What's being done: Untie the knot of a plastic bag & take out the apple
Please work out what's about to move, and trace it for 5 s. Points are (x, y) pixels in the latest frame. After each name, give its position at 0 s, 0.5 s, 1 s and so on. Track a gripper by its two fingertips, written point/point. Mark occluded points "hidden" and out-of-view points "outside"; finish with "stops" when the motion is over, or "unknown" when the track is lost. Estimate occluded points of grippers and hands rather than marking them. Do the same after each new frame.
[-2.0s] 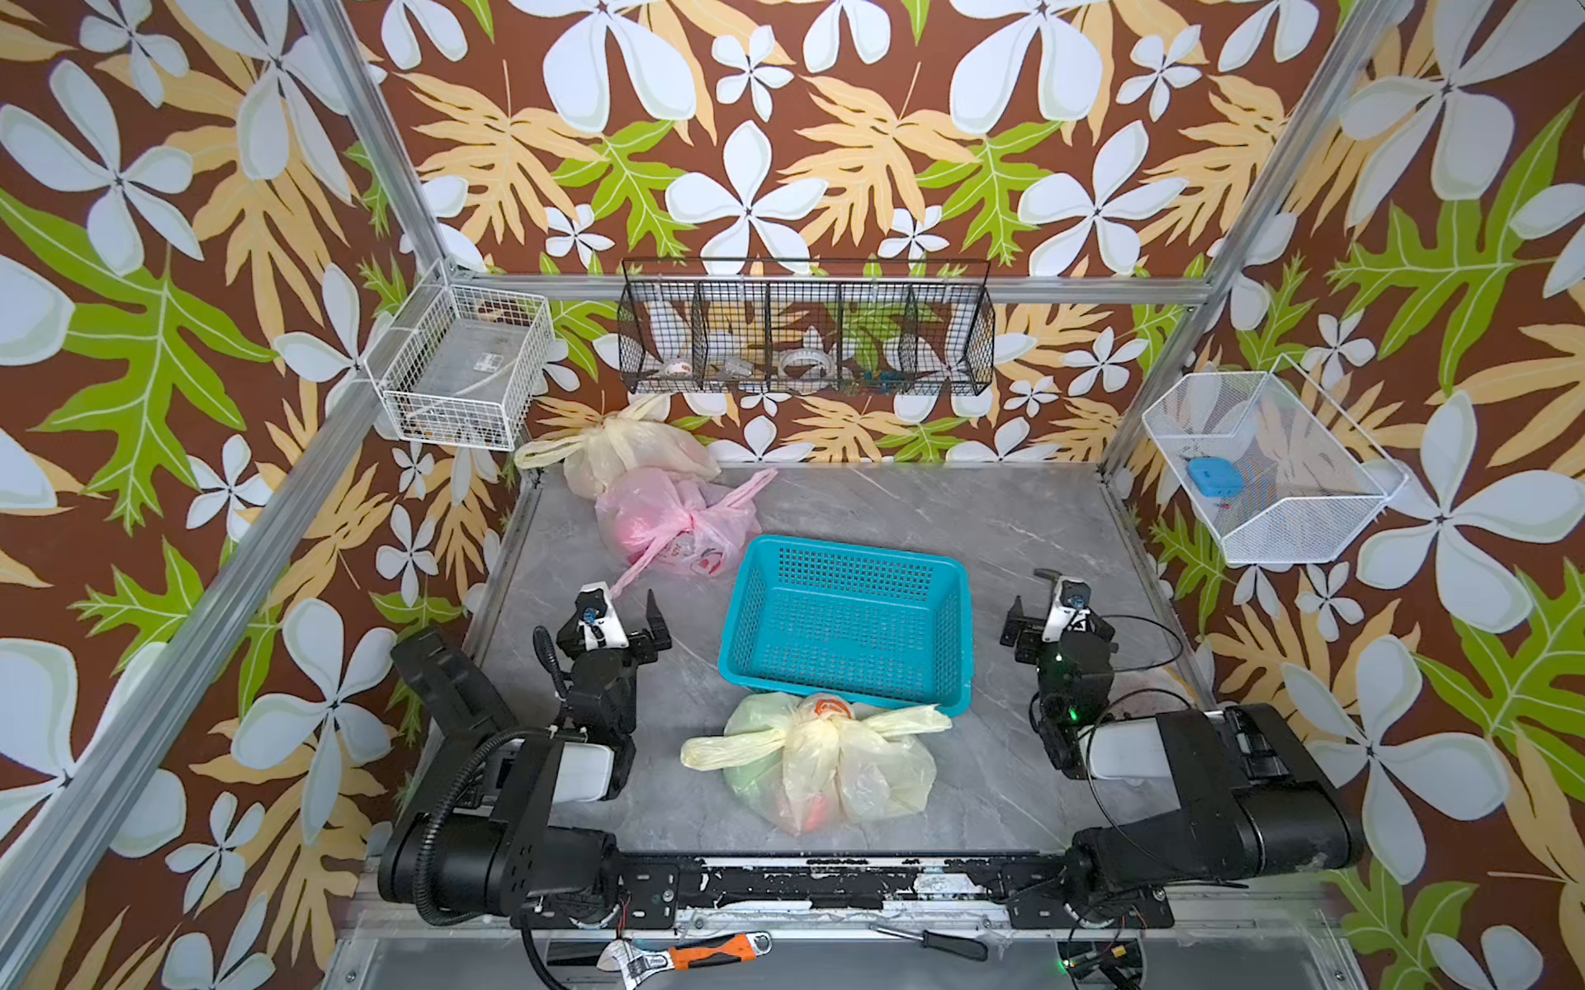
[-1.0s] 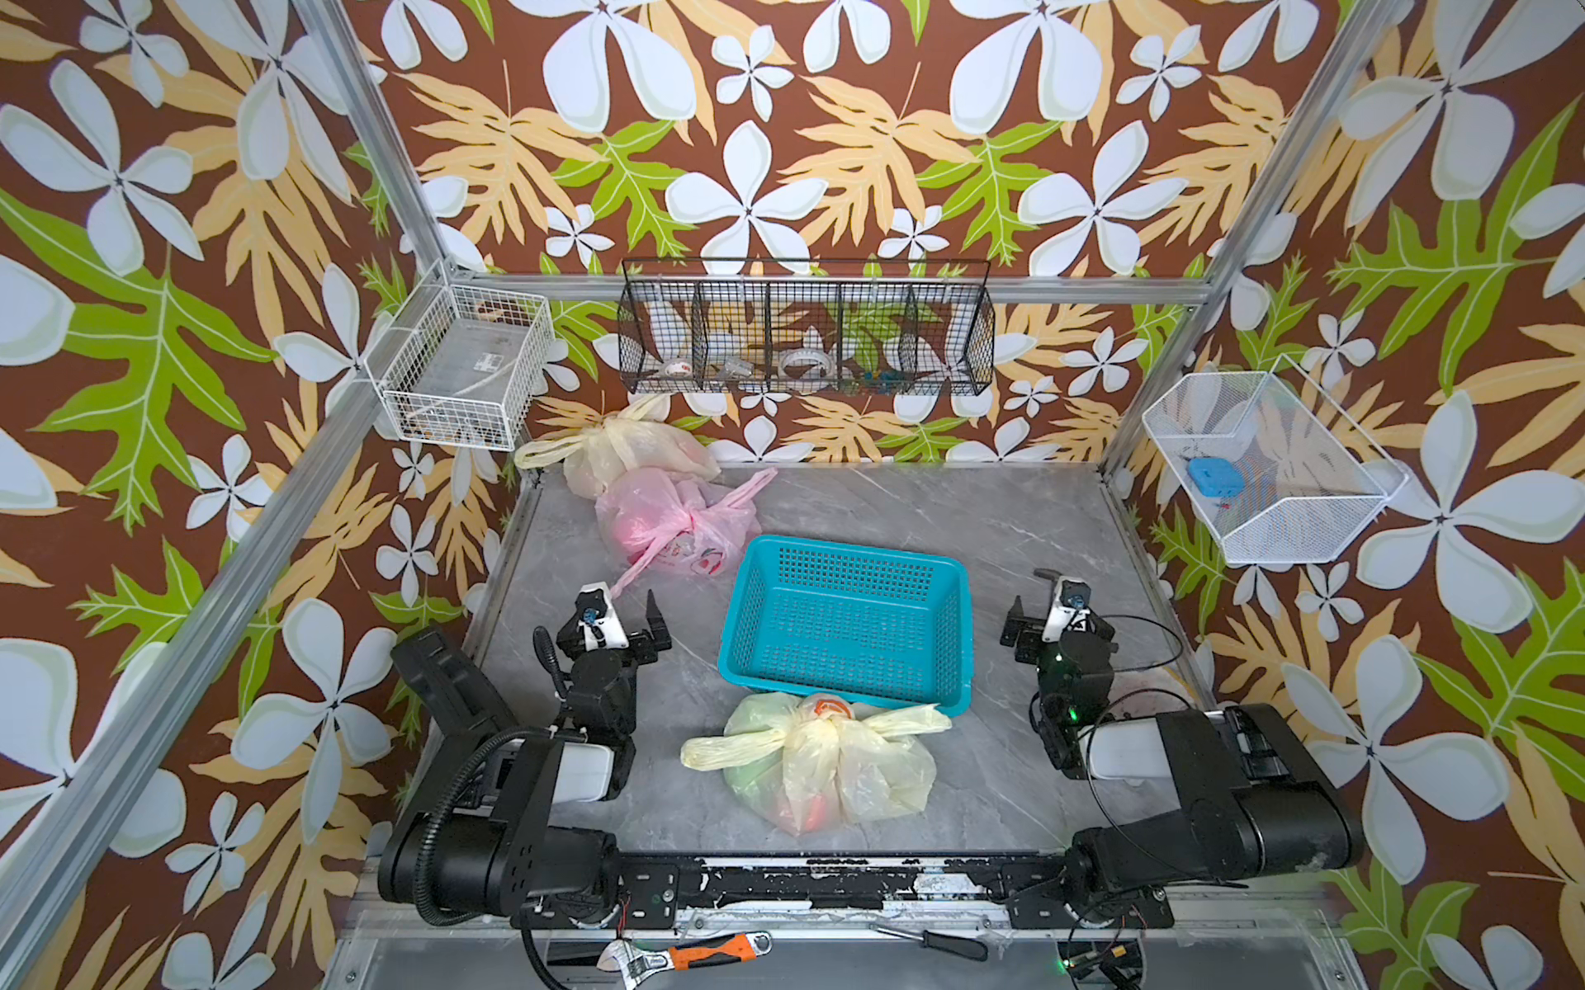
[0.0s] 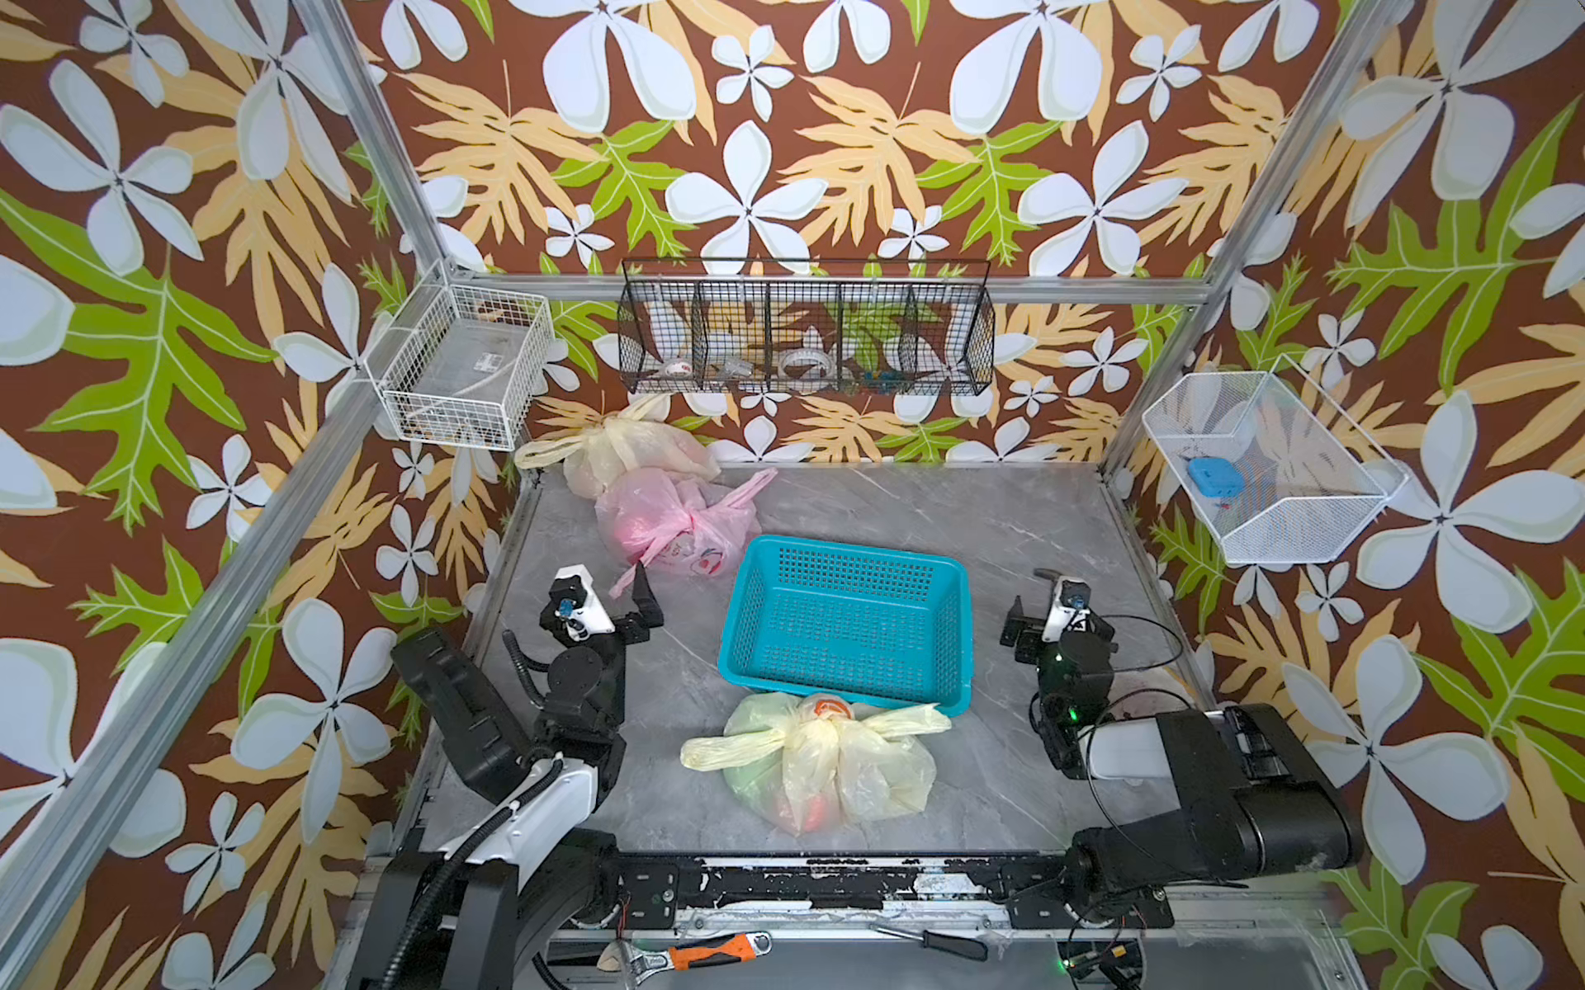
teal plastic basket: (847, 621) (847, 621) (867, 598) (892, 562) (905, 532) (918, 502) (924, 490) stops
yellow plastic bag with orange print: (822, 760) (822, 760) (822, 760) (822, 760) (822, 760) (822, 760) (830, 692) (839, 632) (843, 651) stops
robot's left gripper: (573, 577)/(638, 565) (699, 584)/(737, 581) (759, 594)/(767, 592) (806, 533)/(813, 530) (825, 505)/(844, 492) (781, 507)/(806, 495) (733, 531)/(758, 522) (739, 547)/(760, 542) (743, 604)/(767, 604) (812, 663)/(829, 661) (814, 655)/(816, 655)
robot's right gripper: (1018, 600)/(1083, 610) (1021, 565)/(1086, 576) (1010, 564)/(1063, 574) (1014, 558)/(1063, 569) (959, 600)/(1004, 603) (813, 709)/(850, 660) (829, 647)/(831, 645) (795, 661)/(834, 636) (794, 624)/(838, 605) (814, 634)/(816, 633) (843, 608)/(844, 607)

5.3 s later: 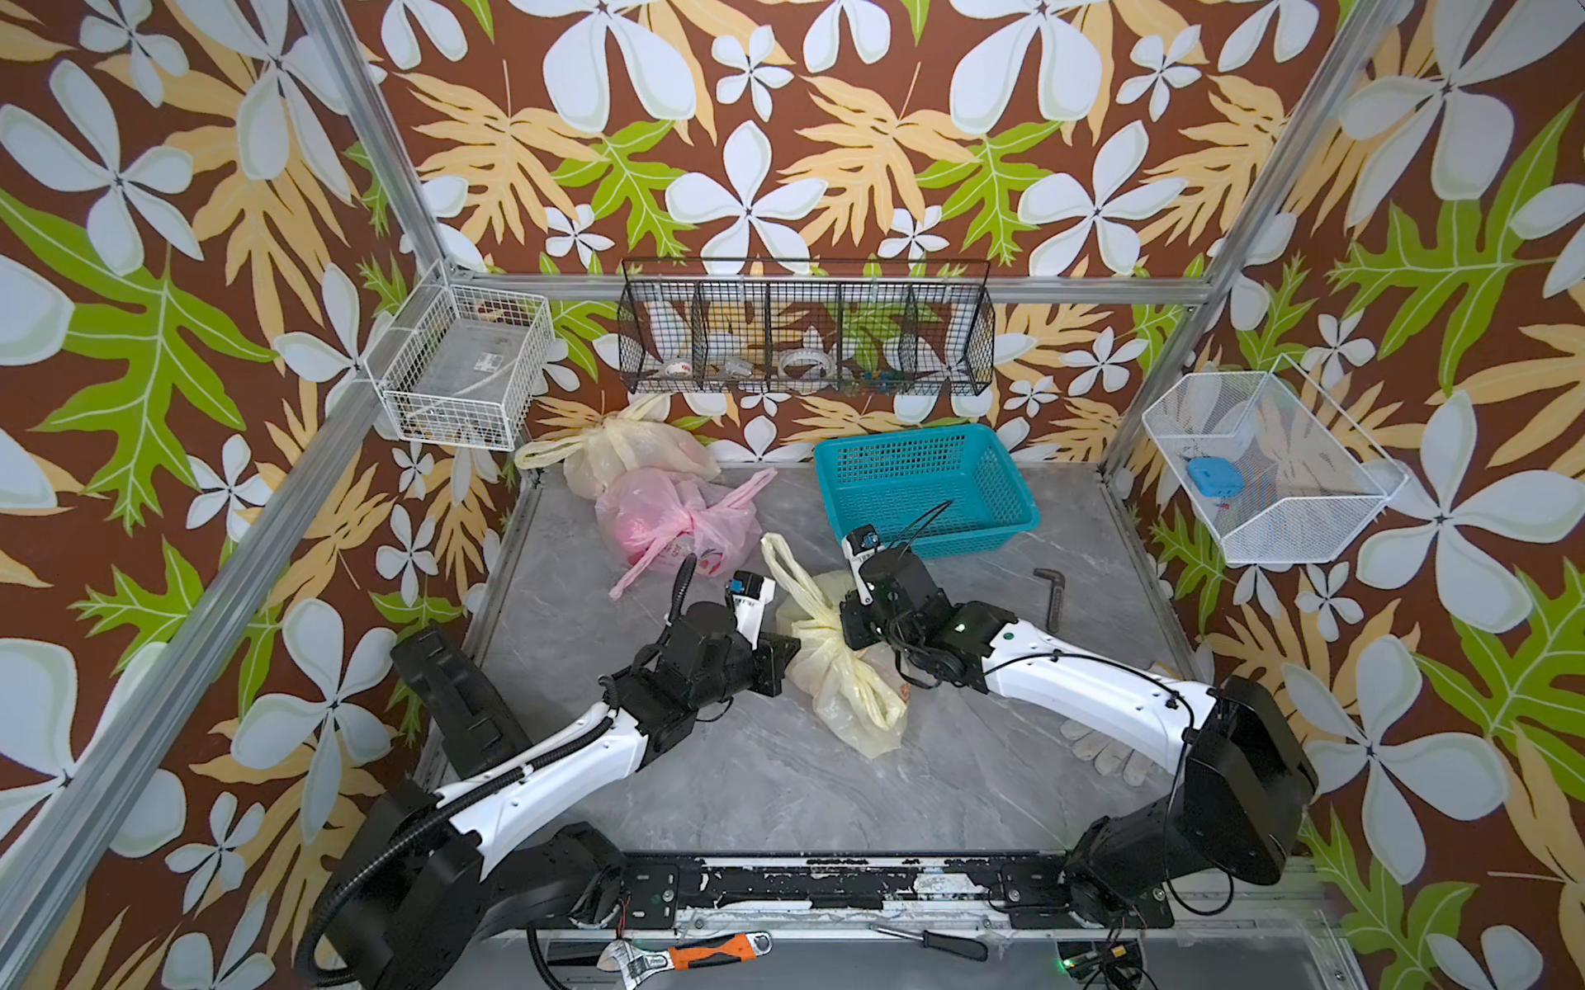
robot's left gripper: (796, 643)/(799, 643) (810, 641)/(838, 656) (789, 640)/(792, 641) (805, 624)/(833, 641) (856, 651)/(859, 653) (797, 633)/(800, 634) (782, 614)/(808, 626) (837, 609)/(865, 630) (845, 650)/(858, 660) (847, 660)/(848, 661) (790, 639)/(792, 640)
robot's right gripper: (847, 600)/(848, 599) (847, 604)/(848, 603) (890, 569)/(892, 569) (873, 582)/(875, 582) (872, 586)/(874, 586) (915, 561)/(917, 561) (903, 542)/(938, 537) (866, 603)/(906, 574) (889, 600)/(892, 598) (900, 584)/(902, 583) (957, 562)/(958, 563)

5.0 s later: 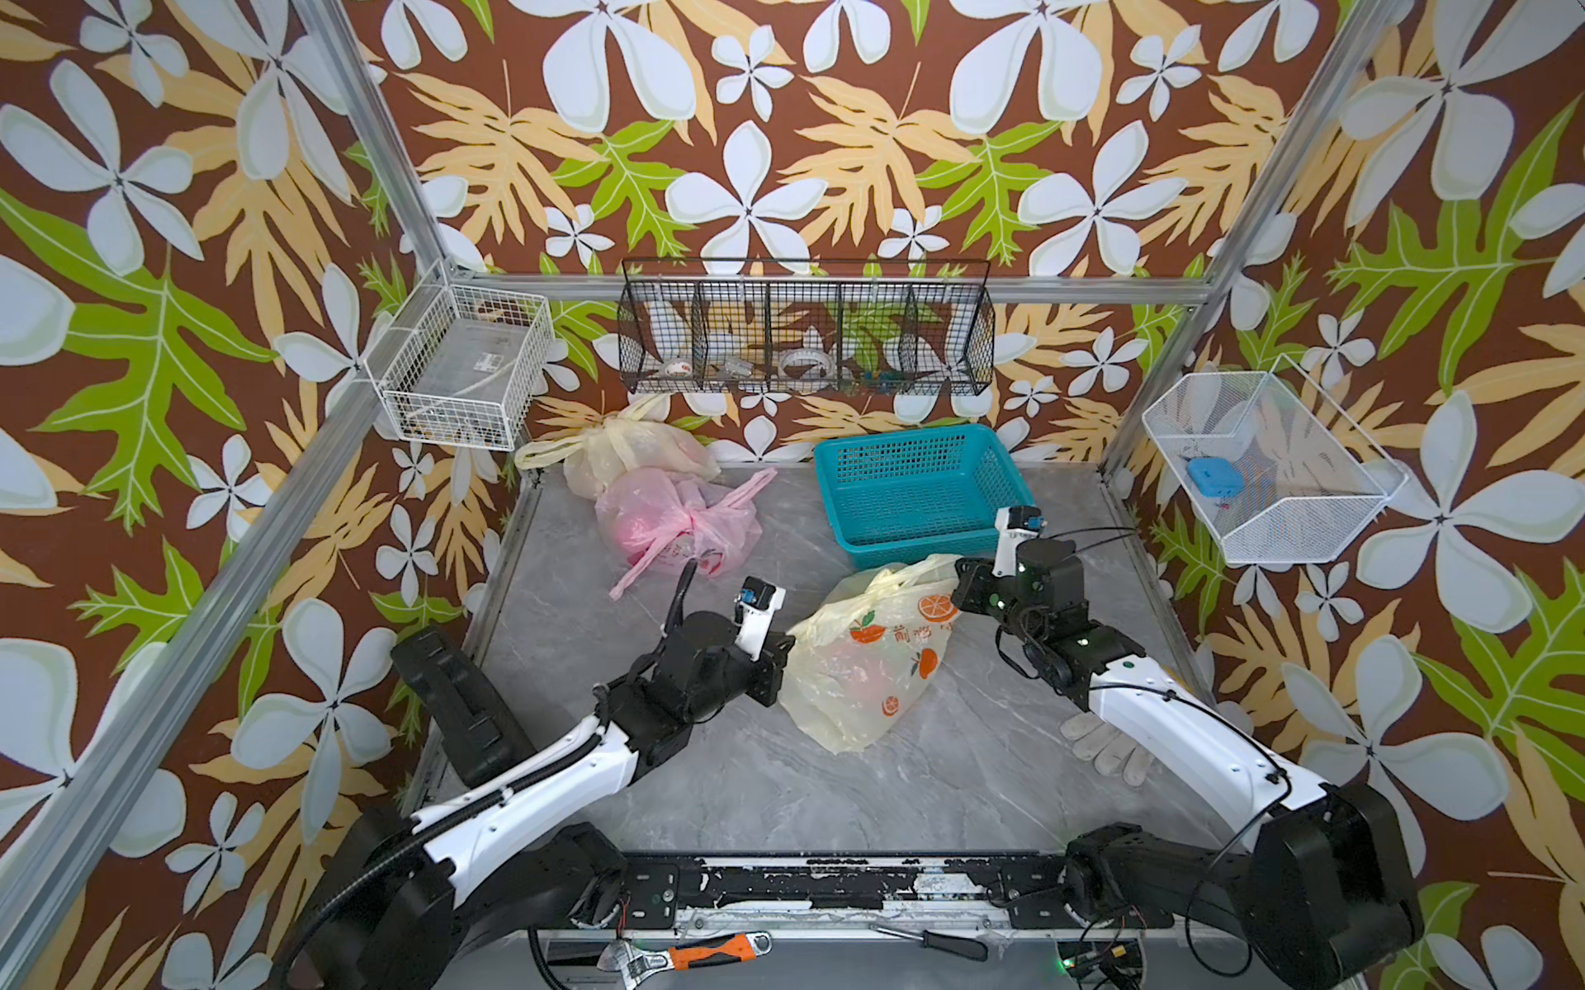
yellow plastic bag with orange print: (864, 651) (842, 659) (833, 664) (830, 670) (837, 662) (849, 642) (854, 640) (859, 651) (853, 652) stops
robot's left gripper: (790, 639)/(792, 640) (756, 642)/(758, 643) (741, 615)/(787, 643) (795, 605)/(837, 635) (810, 636)/(812, 637) (780, 642)/(782, 643) (731, 593)/(768, 602) (824, 693)/(849, 703) (819, 695)/(855, 705) (796, 674)/(844, 679) (803, 688)/(805, 689)
robot's right gripper: (957, 562)/(958, 563) (944, 564)/(945, 565) (905, 553)/(906, 553) (897, 556)/(899, 556) (903, 544)/(904, 544) (930, 522)/(931, 522) (890, 508)/(935, 517) (878, 646)/(922, 649) (861, 699)/(900, 701) (883, 712)/(885, 712) (908, 774)/(910, 774)

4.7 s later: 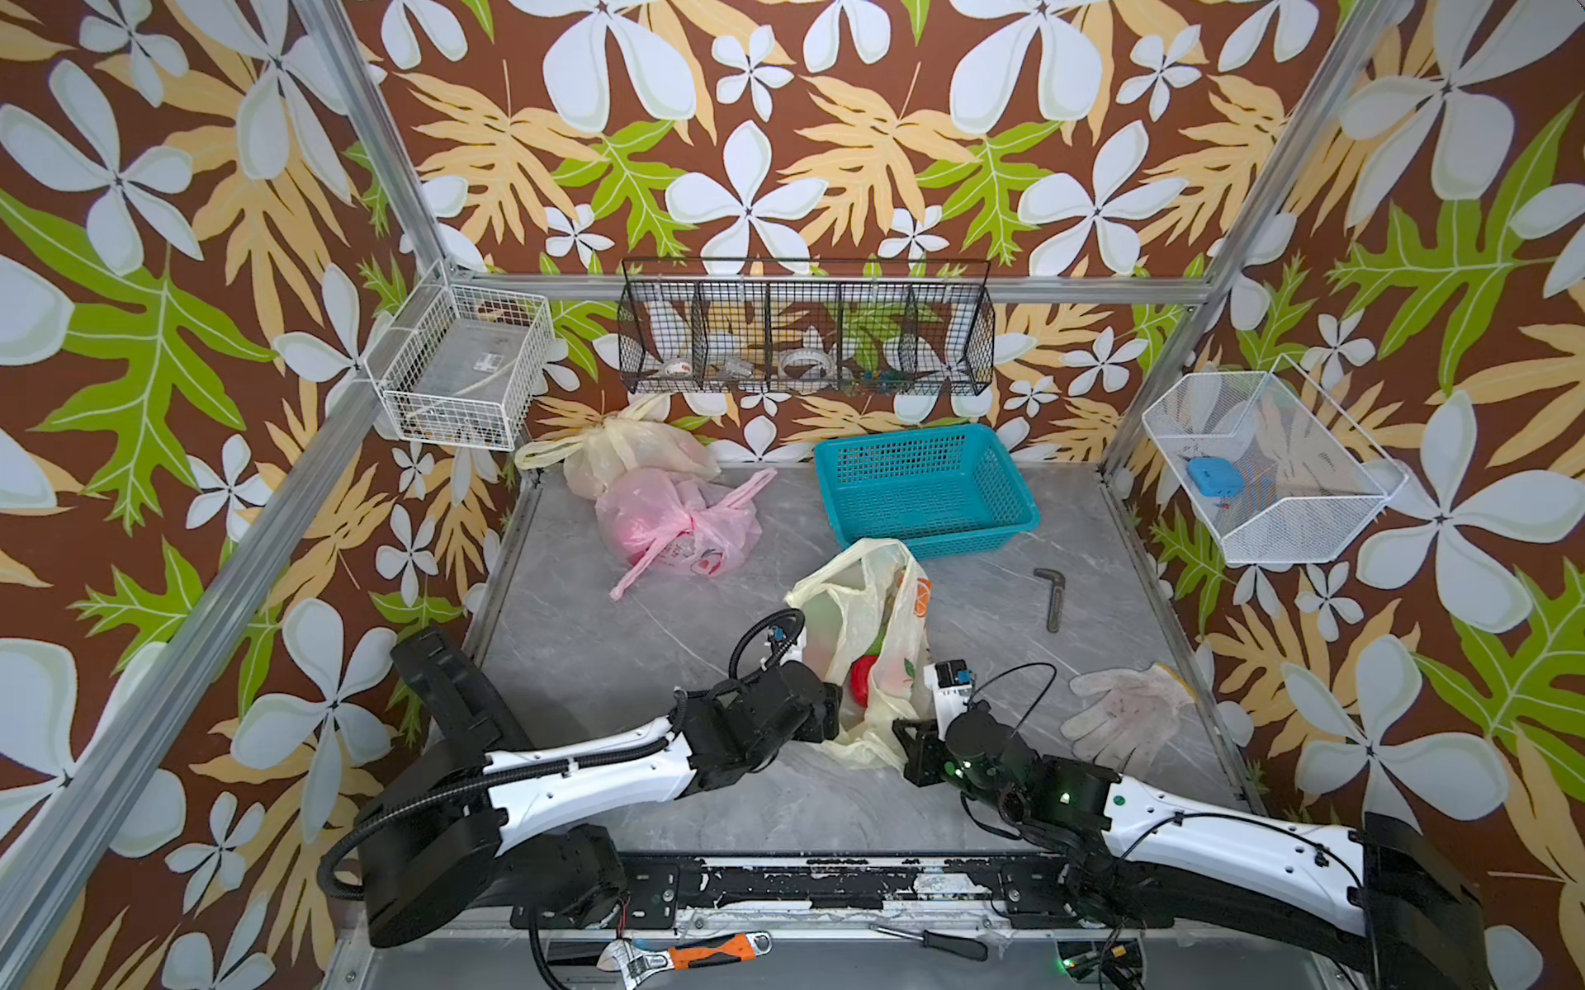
yellow plastic bag with orange print: (857, 653) (847, 667) (839, 679) (840, 682) (855, 688) (871, 686) (877, 678) (877, 678) (883, 680) (874, 673) (849, 677)
dark red apple: (867, 678) (867, 682) (866, 686) (866, 688) (877, 685) (888, 679) (892, 671) (892, 671) hidden (859, 668) (884, 591)
robot's left gripper: (792, 688)/(840, 693) (778, 669)/(780, 669) (759, 727)/(803, 728) (788, 738)/(791, 738) (794, 752)/(796, 752) (810, 743)/(812, 743) (823, 727)/(825, 727) (824, 727)/(826, 727) (823, 728)/(826, 728) (814, 715)/(816, 716) (781, 691)/(783, 691)
robot's right gripper: (892, 728)/(894, 728) (899, 778)/(901, 778) (849, 774)/(883, 756) (828, 737)/(883, 714) (901, 713)/(922, 710) (946, 723)/(970, 724) (909, 655)/(943, 649) (880, 669)/(895, 666) (869, 680)/(913, 673) (856, 680)/(880, 674) (849, 619)/(875, 608)

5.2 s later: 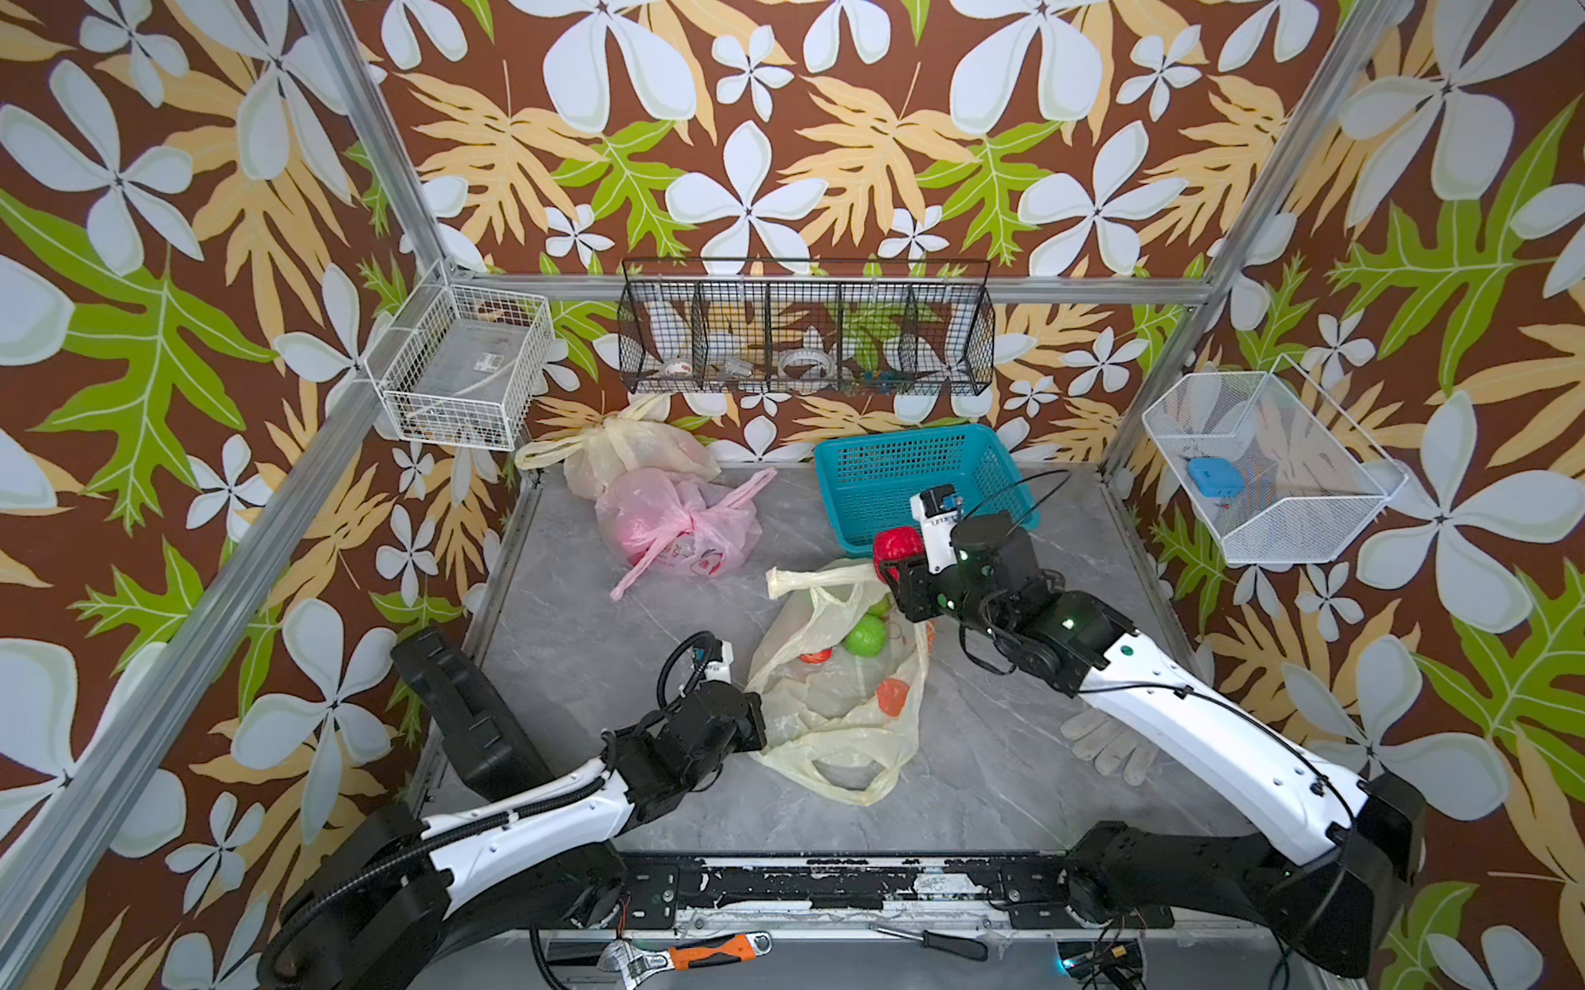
dark red apple: (896, 552) (877, 511) (864, 496) stops
green fruit: (864, 636) (848, 645) (846, 643) (854, 635) hidden hidden hidden (857, 636) hidden hidden (832, 638)
robot's right gripper: (881, 567)/(908, 560) (868, 519)/(893, 516) (851, 506)/(897, 501) (881, 564)/(926, 559) (843, 636)/(861, 633) (828, 618)/(857, 615) (832, 623)/(866, 619) (839, 644)/(868, 639) (821, 628)/(866, 623) (829, 631)/(855, 628) (813, 663)/(841, 653)

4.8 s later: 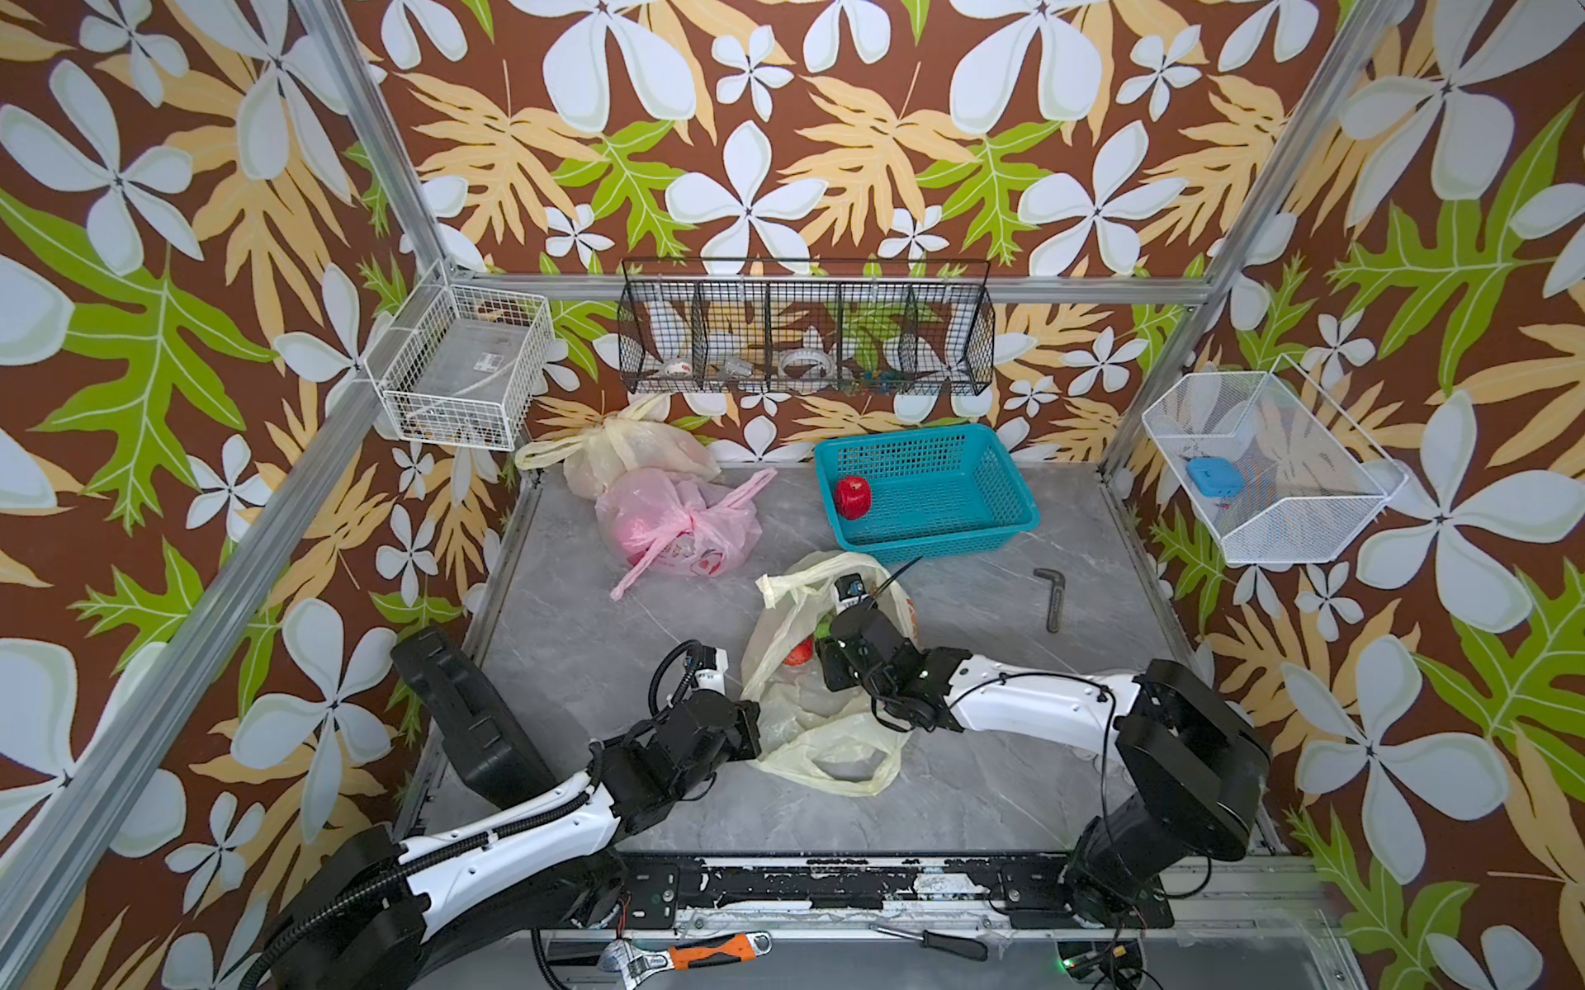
yellow plastic bag with orange print: (830, 673) (825, 673) (814, 678) (804, 684) (784, 684) (784, 658) (804, 622) (812, 637) stops
green fruit: (832, 634) (832, 643) (859, 595) (886, 547) (882, 517) hidden hidden (867, 535) stops
green fruit: hidden hidden hidden (827, 616) (813, 618) (804, 606) (808, 583) (813, 579) hidden hidden hidden
bright red textured fruit: (797, 648) (792, 648) (784, 651) (776, 653) (756, 656) (756, 645) (781, 623) (798, 620) hidden hidden hidden
robot's left gripper: (755, 708)/(757, 707) (751, 701)/(753, 701) (738, 697)/(740, 697) (732, 704)/(734, 703) (696, 701)/(698, 700) (695, 674)/(697, 673) (737, 642)/(739, 642) (756, 685)/(758, 685) (757, 707)/(759, 707) (774, 668)/(776, 667) (765, 680)/(767, 679)
robot's right gripper: (818, 646)/(846, 640) (819, 659)/(849, 648) (877, 612)/(910, 602) (918, 554)/(949, 551) (861, 515)/(889, 510) (852, 516)/(892, 508) (862, 525)/(900, 519) (884, 595)/(922, 587) (809, 635)/(844, 619) (790, 616)/(826, 603) (784, 626)/(809, 615)

